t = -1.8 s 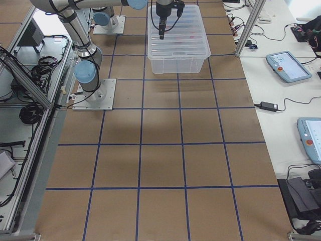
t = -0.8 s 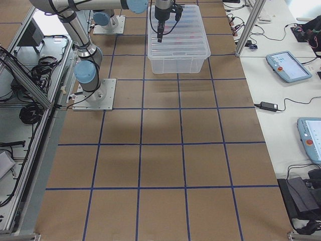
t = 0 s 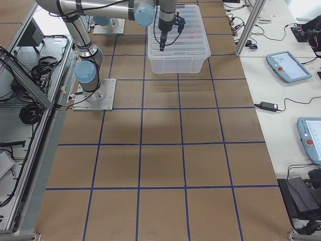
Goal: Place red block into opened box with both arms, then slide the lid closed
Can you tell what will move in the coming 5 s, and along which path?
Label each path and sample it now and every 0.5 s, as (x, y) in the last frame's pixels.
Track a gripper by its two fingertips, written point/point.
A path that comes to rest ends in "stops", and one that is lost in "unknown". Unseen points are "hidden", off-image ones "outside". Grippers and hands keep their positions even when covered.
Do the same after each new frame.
clear plastic box lid: (176, 29) (176, 29) (176, 29) (176, 29) (176, 30) (177, 35) (178, 40) (178, 44) (179, 46) (179, 47) (179, 49)
right gripper: (161, 51)/(162, 48) (171, 58)/(171, 56) (175, 63)/(176, 61) (177, 66)/(178, 63) (178, 69)/(179, 66) (180, 75)/(181, 72) (181, 82)/(182, 79) (183, 85)/(184, 82) (185, 87)/(186, 84) (185, 89)/(187, 86) (186, 91)/(187, 88)

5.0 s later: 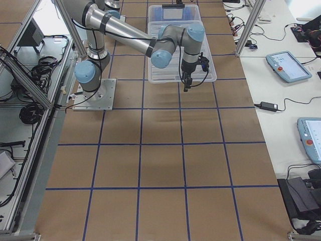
right gripper: (186, 91)/(187, 88) (186, 92)/(188, 88) (186, 86)/(187, 82) (184, 78)/(186, 74) (179, 71)/(181, 67) (177, 71)/(180, 67) stops

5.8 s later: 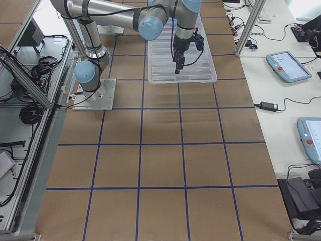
clear plastic box lid: (179, 50) (179, 50) (179, 50) (179, 50) (178, 45) (178, 41) (177, 37) (176, 33) (176, 30) stops
right gripper: (177, 74)/(180, 70) (181, 82)/(183, 78) (184, 90)/(187, 86) (188, 98)/(190, 95) (188, 92)/(190, 89) (187, 85)/(189, 82) (187, 78)/(189, 75) (185, 73)/(187, 70) (184, 70)/(186, 67) (182, 65)/(183, 62) (176, 56)/(177, 54)

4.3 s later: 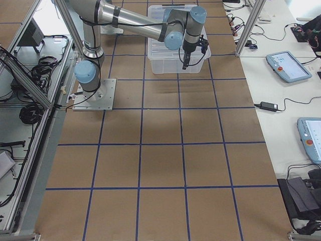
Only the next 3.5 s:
right gripper: (184, 69)/(186, 66) (178, 60)/(180, 57) (172, 51)/(173, 49) (169, 46)/(170, 44) (168, 45)/(169, 42) (167, 44)/(168, 41) stops

